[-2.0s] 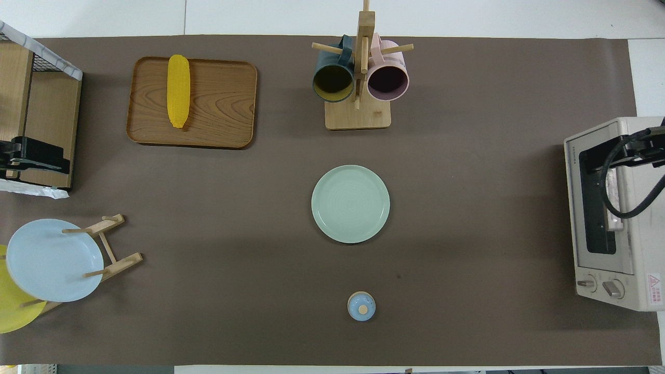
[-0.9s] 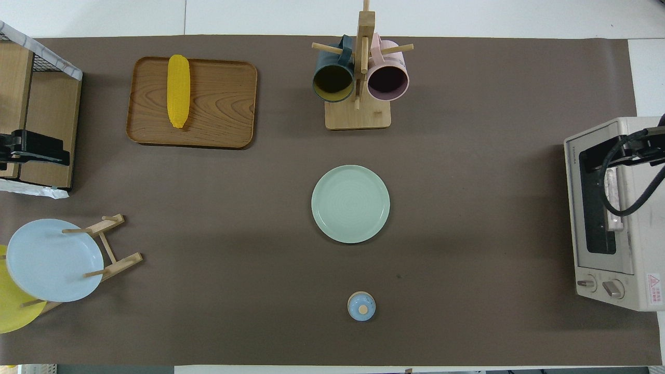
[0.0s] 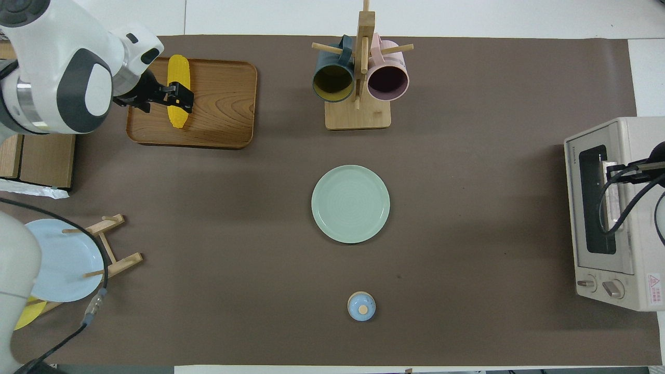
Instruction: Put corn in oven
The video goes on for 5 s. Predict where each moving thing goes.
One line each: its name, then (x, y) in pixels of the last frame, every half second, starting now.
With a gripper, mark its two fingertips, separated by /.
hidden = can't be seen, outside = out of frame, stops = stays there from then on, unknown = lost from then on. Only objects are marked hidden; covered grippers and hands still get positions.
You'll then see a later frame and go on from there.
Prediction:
yellow corn cob: (179, 90) (179, 91) (179, 91) (208, 111) (274, 154) (339, 197) (347, 202) stops
robot's left gripper: (195, 91)/(159, 91) (198, 89)/(164, 88) (190, 89)/(170, 87) (205, 93)/(183, 92) (280, 156)/(255, 159) (346, 186)/(324, 188) (359, 194)/(337, 195) (349, 183)/(312, 187) (247, 136)/(204, 152) (123, 133)/(73, 142) (88, 161)/(30, 170)
robot's right gripper: (618, 178)/(618, 178) (615, 183)/(615, 183) (597, 183)/(597, 183) (562, 189)/(561, 189) (566, 188)/(565, 188) (590, 180)/(589, 180) (601, 183)/(601, 183) (607, 183)/(607, 183) (609, 188)/(608, 188) (612, 192)/(611, 192) (607, 193)/(607, 193)

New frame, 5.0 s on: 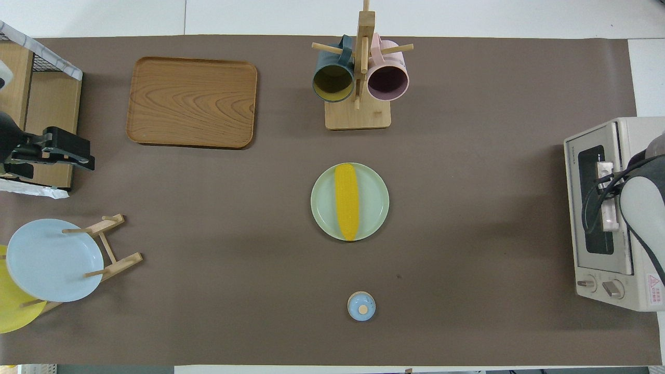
yellow corn cob: (347, 202) (347, 202) (347, 202) (347, 202) (347, 202) (347, 202) (347, 202) (348, 201) (354, 200) (407, 188) hidden
light green plate: (350, 204) (350, 204) (350, 204) (350, 204) (350, 204) (350, 204) (350, 204) (351, 203) (355, 200) (401, 188) hidden
toaster oven door with glass window: (597, 197) (577, 199) (558, 201) (549, 203) (539, 204) stops
robot's left gripper: (88, 161)/(31, 170) (91, 169)/(34, 177) (78, 151)/(18, 160) (69, 170)/(8, 180) (77, 161)/(18, 170) (78, 159)/(20, 168) (77, 159)/(19, 169) (75, 157)/(17, 165) (79, 154)/(21, 160) stops
robot's right gripper: (608, 193)/(608, 193) (573, 195)/(573, 195) (529, 198)/(529, 198) (510, 206)/(510, 206) (491, 214)/(491, 214) (391, 210)/(391, 210) (314, 196)/(308, 196) (319, 197)/(305, 197) (318, 204)/(317, 204) (350, 190)/(349, 190) (441, 193)/(440, 193)

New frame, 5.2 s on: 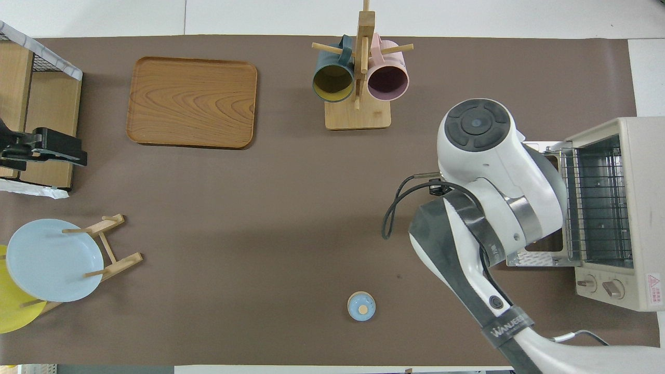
yellow corn cob: hidden (555, 205) hidden hidden hidden hidden (606, 205) (606, 205) (606, 205) (608, 205) hidden
toaster oven door with glass window: (539, 204) (539, 204) (539, 204) (539, 204) (539, 204) (539, 204) (539, 204) (539, 204) (540, 204) (540, 204) (560, 201)
robot's right gripper: (470, 196)/(469, 197) (535, 193)/(534, 193) (553, 201)/(551, 201) (565, 203)/(564, 203) (568, 205)/(563, 205) (551, 197)/(544, 197) (474, 199)/(474, 199) (489, 215)/(489, 215) (490, 227)/(489, 226) (502, 227)/(501, 227) (529, 221)/(529, 221)

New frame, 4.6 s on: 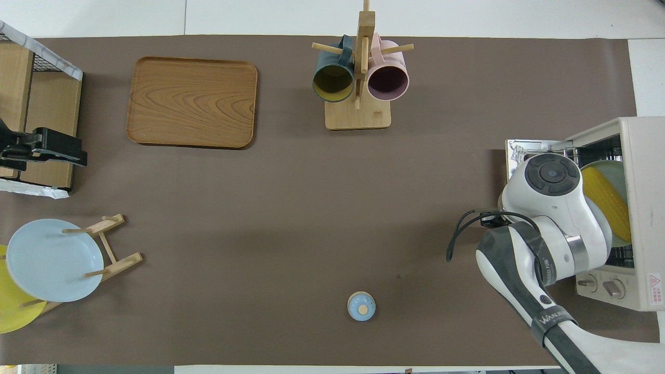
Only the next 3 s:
light green plate: (609, 204) hidden hidden (630, 202) stops
toaster oven door with glass window: (541, 204) (568, 200) (587, 198) (600, 197) stops
robot's right gripper: (505, 227)/(504, 227) (552, 216)/(551, 217) (625, 207)/(622, 207) (628, 180)/(624, 181) (623, 176)/(614, 178) (636, 170)/(593, 177) (654, 165)/(596, 173)

